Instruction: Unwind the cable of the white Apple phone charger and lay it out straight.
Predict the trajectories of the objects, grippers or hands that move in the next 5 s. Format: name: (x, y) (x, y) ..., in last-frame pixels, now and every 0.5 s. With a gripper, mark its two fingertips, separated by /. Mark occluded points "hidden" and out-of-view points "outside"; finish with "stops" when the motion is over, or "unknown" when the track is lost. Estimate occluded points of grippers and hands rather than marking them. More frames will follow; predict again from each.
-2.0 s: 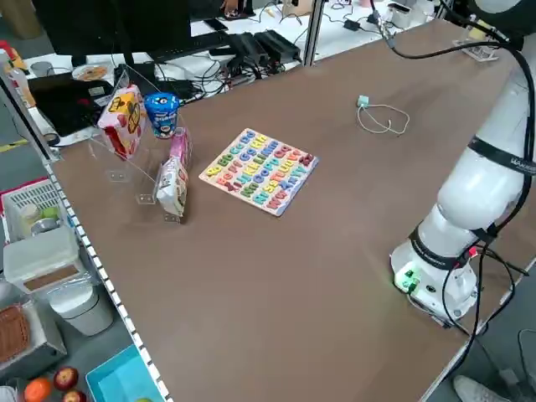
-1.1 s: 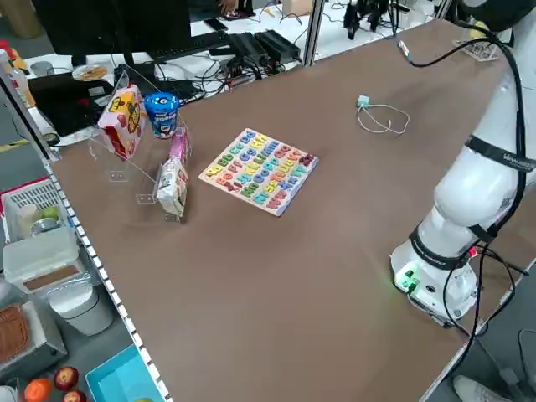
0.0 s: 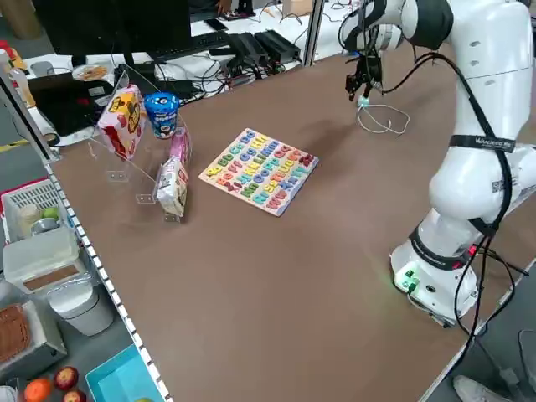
black robot gripper: (351, 100)/(366, 98) (354, 110)/(367, 108) (355, 115)/(367, 113) (353, 114)/(364, 113) (351, 111)/(361, 110) (352, 114)/(361, 112) (354, 118)/(362, 117) (356, 121)/(362, 120) (358, 116)/(362, 115) (364, 108)/(367, 107) (375, 98)/(378, 98)

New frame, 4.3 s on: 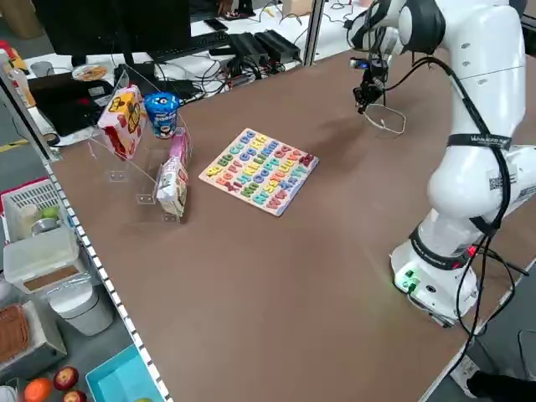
white phone charger with cable: (380, 116) (377, 113) (380, 115) (385, 117) (389, 119) (393, 120) (396, 122) (399, 123) stops
black robot gripper: (360, 113)/(363, 112) (370, 100)/(372, 100) (385, 99)/(387, 99) (400, 100)/(403, 101) (416, 102)/(420, 103) (399, 97)/(408, 99) (382, 91)/(397, 95) (364, 85)/(385, 90) (361, 90)/(382, 95) (358, 95)/(379, 100) (357, 100)/(378, 104)

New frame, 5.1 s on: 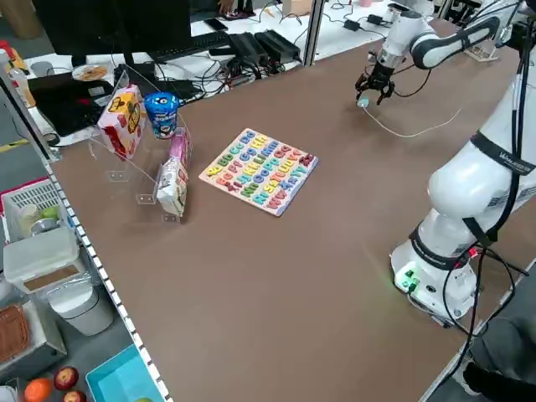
white phone charger with cable: (401, 121) (403, 121) (404, 121) (405, 122) (407, 123) (406, 118) (404, 112) (402, 106) (399, 102) (396, 98) (393, 96)
black robot gripper: (357, 100)/(378, 105) (357, 101)/(378, 105) (358, 102)/(377, 106) (360, 103)/(375, 106) (361, 104)/(374, 106) (360, 97)/(371, 99) (358, 89)/(369, 90) (356, 81)/(366, 81) (354, 78)/(364, 78) (353, 74)/(362, 75) (351, 72)/(362, 72)

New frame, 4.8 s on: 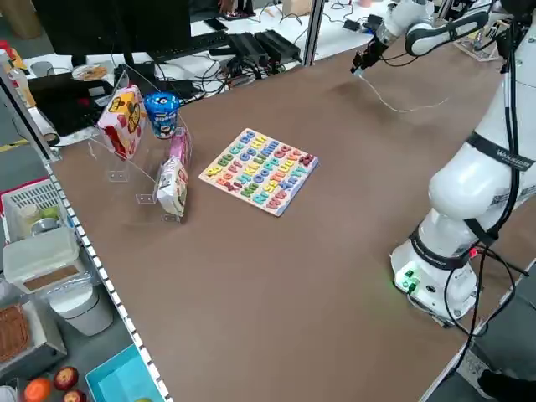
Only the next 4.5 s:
white phone charger with cable: (394, 95) (390, 96) (386, 97) (393, 109) (401, 120) (405, 127) stops
black robot gripper: (352, 72)/(361, 73) (351, 71)/(363, 72) (350, 70)/(364, 70) (359, 57)/(371, 56) (367, 44)/(379, 43) (373, 34)/(383, 32) (373, 27)/(385, 26) (373, 23)/(386, 22) outside outside

